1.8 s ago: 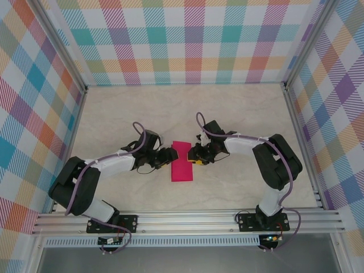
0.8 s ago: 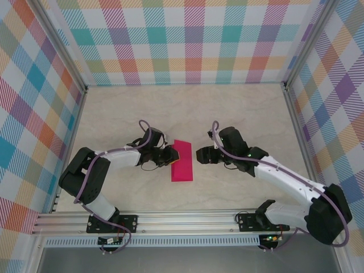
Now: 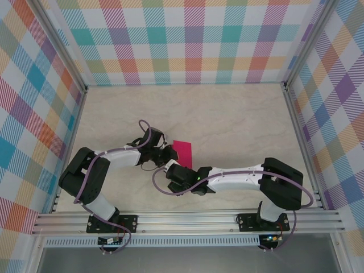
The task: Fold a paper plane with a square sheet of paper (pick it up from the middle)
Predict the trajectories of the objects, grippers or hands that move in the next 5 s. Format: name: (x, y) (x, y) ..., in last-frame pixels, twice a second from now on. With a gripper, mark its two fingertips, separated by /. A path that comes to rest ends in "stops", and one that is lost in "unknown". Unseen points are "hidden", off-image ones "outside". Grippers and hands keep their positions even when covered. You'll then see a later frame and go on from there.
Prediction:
robot's left gripper: (177, 159)/(178, 159) (176, 160)/(177, 159) (169, 158)/(174, 156) (157, 159)/(161, 156) (161, 164)/(165, 161) (166, 167)/(170, 166) (170, 165)/(175, 164) (172, 165)/(174, 164) (173, 164)/(175, 163) (175, 164)/(176, 163) (182, 161)/(182, 160)
robot's right gripper: (173, 185)/(181, 176) (175, 180)/(179, 176) (177, 175)/(177, 175) (181, 170)/(181, 170) (188, 168)/(188, 168) (189, 165)/(189, 165) (190, 165)/(190, 165) stops

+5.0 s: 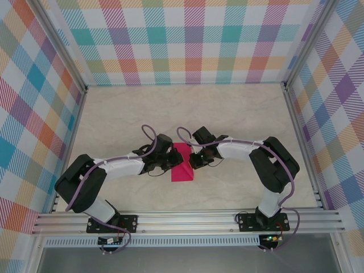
robot's left gripper: (182, 161)/(182, 160) (182, 161)/(182, 161) (180, 162)/(181, 162) (179, 164)/(181, 164) (181, 160)/(183, 159) (182, 163)/(184, 163) (182, 160)/(184, 159) (171, 158)/(174, 156) (171, 161)/(175, 159) (174, 150)/(178, 148) (174, 155)/(177, 153)

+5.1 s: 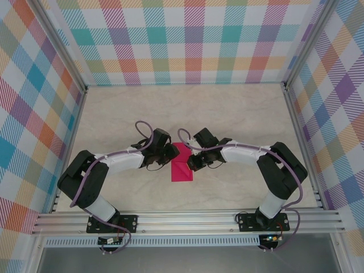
robot's left gripper: (174, 155)/(177, 153) (171, 154)/(175, 152) (174, 161)/(176, 160) (183, 162)/(183, 162) (183, 165)/(183, 165) (182, 167)/(182, 167) stops
robot's right gripper: (189, 166)/(189, 166) (190, 165)/(191, 164) (191, 165)/(191, 165) (191, 165)/(191, 165) (191, 166)/(191, 165) (190, 165)/(191, 165) (186, 164)/(188, 164) (184, 173)/(186, 173) (188, 179)/(190, 179) (192, 181)/(194, 181) (184, 173)/(185, 173)

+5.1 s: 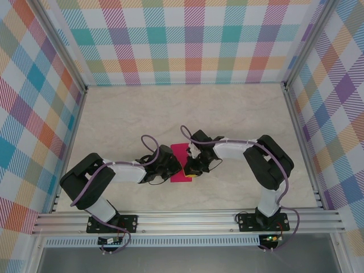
robot's left gripper: (180, 168)/(181, 168) (174, 165)/(174, 165) (170, 157)/(170, 157) (180, 164)/(180, 164) (176, 164)/(176, 164) (167, 161)/(167, 161) (176, 156)/(176, 156) (178, 164)/(178, 164) stops
robot's right gripper: (185, 176)/(187, 176) (187, 178)/(187, 178) (187, 178)/(187, 178) (187, 178)/(187, 178) (187, 178)/(187, 178) (187, 178)/(187, 178) (187, 178)/(187, 178) (187, 178)/(187, 178) (180, 173)/(180, 173) (186, 180)/(187, 180) (192, 185)/(193, 185)

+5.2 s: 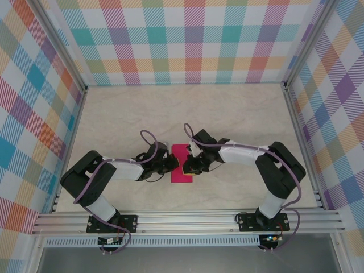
pink folded paper: (181, 164) (181, 164) (181, 164) (182, 164) (182, 163) (181, 164) (181, 164) (181, 164) (181, 164) (189, 162) (198, 159)
robot's left gripper: (177, 163)/(178, 163) (175, 163)/(175, 163) (171, 161)/(172, 161) (166, 155)/(166, 155) (178, 161)/(178, 161) (177, 163)/(177, 163) (176, 165)/(176, 165) (176, 166)/(176, 166) (176, 165)/(176, 165) (171, 163)/(171, 163) (154, 161)/(155, 161)
robot's right gripper: (184, 174)/(185, 174) (186, 177)/(186, 177) (185, 177)/(185, 177) (184, 177)/(186, 177) (189, 165)/(194, 167) (189, 169)/(195, 171) (187, 168)/(192, 170) (187, 167)/(193, 169) (185, 167)/(190, 169) (188, 168)/(188, 168) (210, 150)/(210, 150)

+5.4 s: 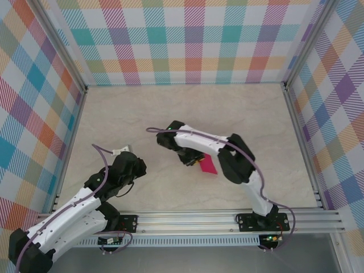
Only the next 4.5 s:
pink folded paper: (205, 158) (196, 160) (195, 161) (195, 161) (195, 161) (195, 161) (194, 160) (192, 158) stops
robot's left gripper: (142, 164)/(143, 163) (142, 168)/(143, 168) (179, 148)/(179, 148) (188, 145)/(188, 145) (188, 145)/(188, 145) (187, 142)/(188, 142) (188, 146)/(189, 146) (179, 158)/(185, 158) (171, 163)/(183, 166) (189, 172)/(201, 181)
robot's right gripper: (200, 161)/(202, 159) (186, 162)/(192, 162) (189, 166)/(190, 166) (186, 170)/(187, 170) (188, 175)/(189, 175) (200, 164)/(205, 166) (201, 166)/(206, 168) (197, 162)/(201, 164) (197, 161)/(201, 163) (197, 160)/(199, 161)

